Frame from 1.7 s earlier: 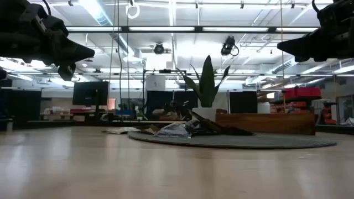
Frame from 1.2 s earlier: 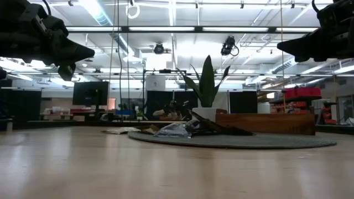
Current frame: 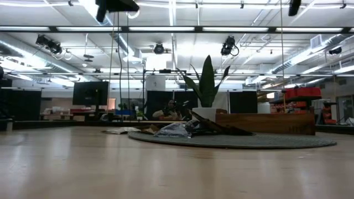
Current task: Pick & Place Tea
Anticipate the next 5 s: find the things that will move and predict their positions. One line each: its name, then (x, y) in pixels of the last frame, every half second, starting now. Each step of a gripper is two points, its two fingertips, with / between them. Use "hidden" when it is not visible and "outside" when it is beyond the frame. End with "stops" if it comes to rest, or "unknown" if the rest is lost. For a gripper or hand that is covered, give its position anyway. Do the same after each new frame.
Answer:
beige tea packet: (157, 127) (157, 127) (157, 127) (157, 127) (157, 127) (157, 127) (157, 126) (157, 123) (157, 103) (163, 53) (177, 24)
robot's left gripper: (140, 13)/(141, 12) (147, 72)/(157, 64) (149, 97)/(161, 92) (154, 117)/(167, 113) (156, 122)/(170, 118) (154, 126)/(166, 123) (152, 127)/(159, 126) (153, 128)/(153, 128) (147, 105)/(147, 105) (154, 56)/(154, 56) (173, 28)/(173, 28)
robot's right gripper: outside outside outside/(243, 5) outside/(242, 3) outside/(236, 7) outside/(233, 8) outside/(233, 9) outside/(233, 9) outside/(233, 9) outside/(233, 8) outside/(216, 14)

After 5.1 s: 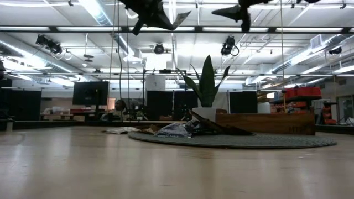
beige tea packet: (180, 20) (182, 12) (184, 6) (183, 6) (184, 5) (184, 5) (185, 5) (186, 5) (187, 6) (192, 6) (206, 28)
robot's left gripper: (174, 28)/(174, 28) (176, 21)/(176, 21) (179, 15)/(179, 15) (179, 15)/(179, 15) (179, 14)/(179, 14) (179, 14)/(179, 14) (180, 14)/(180, 14) (180, 15)/(180, 15) (179, 16)/(179, 16) (176, 21)/(178, 19) (165, 30)/(172, 25)
robot's right gripper: outside/(211, 12) outside/(194, 13) outside/(191, 12) (186, 4)/(186, 4) (184, 0)/(184, 2) outside/(187, 4) outside/(206, 5) outside/(199, 2) outside/(192, 6) (191, 3)/(191, 3) (233, 8)/(233, 9)

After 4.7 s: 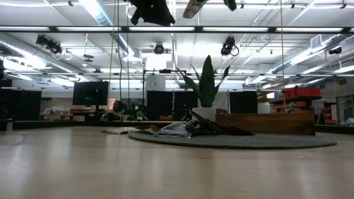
beige tea packet: (194, 7) (213, 43) (232, 79) (236, 96) (237, 108) (237, 116) stops
robot's left gripper: (171, 26)/(175, 23) (165, 29)/(173, 24) (167, 28)/(175, 21) (169, 28)/(176, 20) (169, 28)/(176, 20) (169, 28)/(176, 20) (168, 29)/(176, 21) (165, 33)/(173, 26) (142, 63)/(149, 59) (117, 108)/(127, 105) (119, 129)/(129, 127)
robot's right gripper: outside (242, 21)/(242, 21) (237, 74)/(237, 74) (234, 92)/(234, 92) (235, 105)/(235, 105) (235, 107)/(236, 107) (237, 108)/(240, 109) (233, 96)/(237, 98) (245, 64)/(250, 70) (236, 38)/(240, 47) (228, 38)/(232, 48)

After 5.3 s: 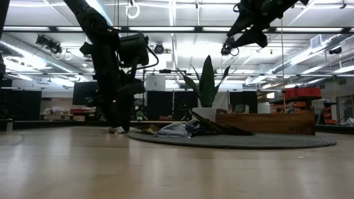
white and pink tea packet: (121, 130) (126, 103) (151, 32) hidden hidden hidden hidden hidden hidden hidden hidden
robot's left gripper: (117, 135)/(125, 135) (122, 116)/(122, 116) (156, 31)/(156, 31) outside outside outside outside outside outside outside outside
robot's right gripper: (227, 37)/(231, 47) (227, 36)/(231, 47) (221, 22)/(225, 37) outside/(209, 4) outside outside outside outside outside outside outside

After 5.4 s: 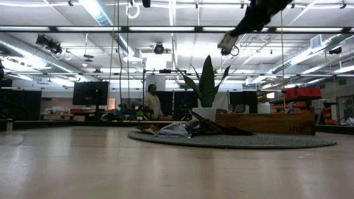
white and pink tea packet: (228, 42) (228, 77) (230, 97) (233, 106) (233, 110) (233, 114) (233, 117) stops
silvery blue tea packet: (173, 130) (173, 130) (173, 130) (173, 130) (173, 130) (173, 130) (173, 130) (173, 130) (173, 130) (175, 130) (181, 129)
robot's left gripper: outside outside outside outside outside outside (167, 16)/(168, 4) (144, 81)/(152, 73) (136, 126)/(152, 119) (138, 132)/(154, 126) (144, 131)/(149, 129)
robot's right gripper: (232, 38)/(232, 38) (232, 80)/(232, 80) (231, 94)/(231, 94) (235, 102)/(235, 102) (234, 103)/(233, 102) (235, 103)/(235, 101) (226, 53)/(228, 54) (231, 38)/(234, 42) stops

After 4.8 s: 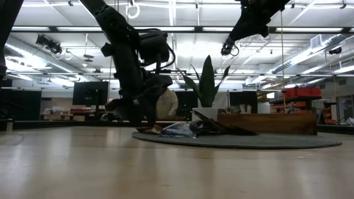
orange and yellow tea packet: (148, 129) (151, 128) (162, 86) (168, 56) (169, 48) (168, 48) (175, 45) (210, 31) (273, 38) (282, 62) (287, 78)
robot's left gripper: (141, 132)/(152, 128) (147, 130)/(147, 130) (153, 98)/(153, 98) (167, 51)/(167, 51) (167, 51)/(167, 51) (168, 50)/(168, 50) (167, 50)/(169, 49) (154, 44)/(160, 39) (153, 46)/(159, 40) (153, 46)/(160, 40) (149, 50)/(156, 45)
robot's right gripper: (230, 37)/(232, 40) (230, 37)/(232, 40) (229, 36)/(232, 40) (204, 18)/(208, 29) (177, 30)/(183, 45) (179, 38)/(182, 44) (181, 38)/(181, 38) (213, 22)/(213, 22) (275, 30)/(275, 30) (277, 57)/(277, 57) (277, 69)/(277, 69)

